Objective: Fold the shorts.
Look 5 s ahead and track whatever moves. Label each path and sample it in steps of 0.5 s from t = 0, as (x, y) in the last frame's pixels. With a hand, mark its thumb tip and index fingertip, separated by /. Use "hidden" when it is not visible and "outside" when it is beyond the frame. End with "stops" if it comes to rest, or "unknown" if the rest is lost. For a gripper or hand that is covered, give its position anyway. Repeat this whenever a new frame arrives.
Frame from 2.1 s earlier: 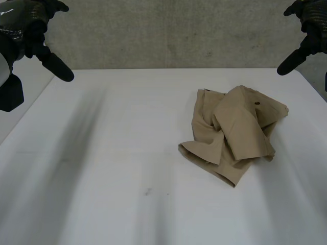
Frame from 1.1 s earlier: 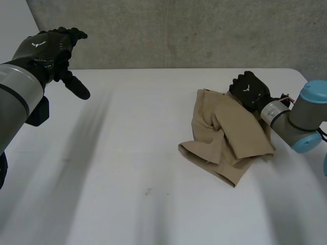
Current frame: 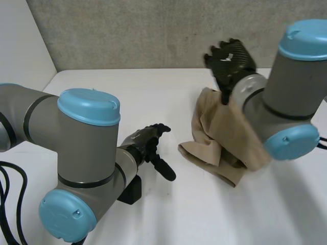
khaki shorts: (230, 134) (231, 134) (219, 134) (199, 131) (179, 129) (168, 145) (166, 156) (166, 156) (166, 138) (165, 74) (155, 99)
left robot hand: (173, 178)/(170, 130) (196, 171)/(190, 124) (191, 153)/(186, 114) (168, 128)/(166, 100) (144, 103)/(146, 87) (126, 133)/(137, 105) (106, 171)/(114, 127) (96, 183)/(95, 143) (101, 150)/(100, 130) (82, 28)/(82, 18) (94, 105)/(96, 90)
right robot hand: (225, 103)/(206, 59) (236, 105)/(220, 82) (236, 106)/(221, 89) (228, 105)/(213, 85) (220, 104)/(206, 81) (204, 134)/(189, 105) (209, 139)/(189, 108) (219, 125)/(196, 102) (209, 104)/(195, 93) (218, 26)/(211, 16) (222, 100)/(211, 80)

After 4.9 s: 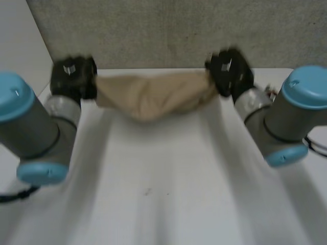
khaki shorts: (153, 94) (160, 120) (167, 145) (169, 146) (170, 147) (170, 149) stops
left robot hand: (93, 95)/(95, 82) (95, 144)/(100, 122) (96, 192)/(105, 163) (91, 188)/(99, 159) (89, 188)/(98, 157) (89, 189)/(98, 155) (88, 190)/(98, 155) (91, 192)/(101, 156) (94, 202)/(106, 166) (93, 206)/(106, 176) (95, 198)/(105, 177)
right robot hand: (221, 92)/(210, 73) (228, 135)/(214, 110) (236, 178)/(218, 146) (235, 161)/(220, 134) (238, 183)/(229, 168) (259, 191)/(245, 175) (255, 192)/(242, 172) (240, 192)/(230, 172) (241, 192)/(236, 177) (244, 193)/(240, 184) (244, 194)/(240, 184)

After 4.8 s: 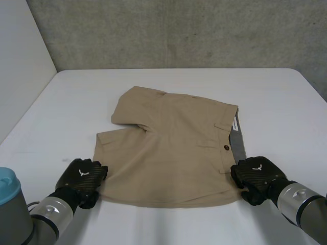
khaki shorts: (170, 151) (170, 151) (170, 151) (171, 152) (172, 174) (174, 152) (173, 154) (174, 149) (175, 139) (178, 133) (182, 135)
left robot hand: (95, 198)/(105, 177) (94, 197)/(104, 177) (94, 196)/(104, 177) (93, 195)/(103, 177) (81, 236)/(96, 211) (118, 129)/(126, 112) (120, 135)/(129, 117) (121, 126)/(130, 101) (122, 106)/(129, 73) (123, 105)/(129, 64) (124, 129)/(130, 85)
right robot hand: (244, 195)/(240, 186) (244, 193)/(239, 182) (244, 190)/(239, 179) (244, 187)/(238, 176) (277, 199)/(266, 185) (253, 143)/(246, 127) (248, 176)/(236, 153) (242, 168)/(231, 139) (235, 133)/(227, 99) (236, 118)/(230, 86) (248, 134)/(243, 111)

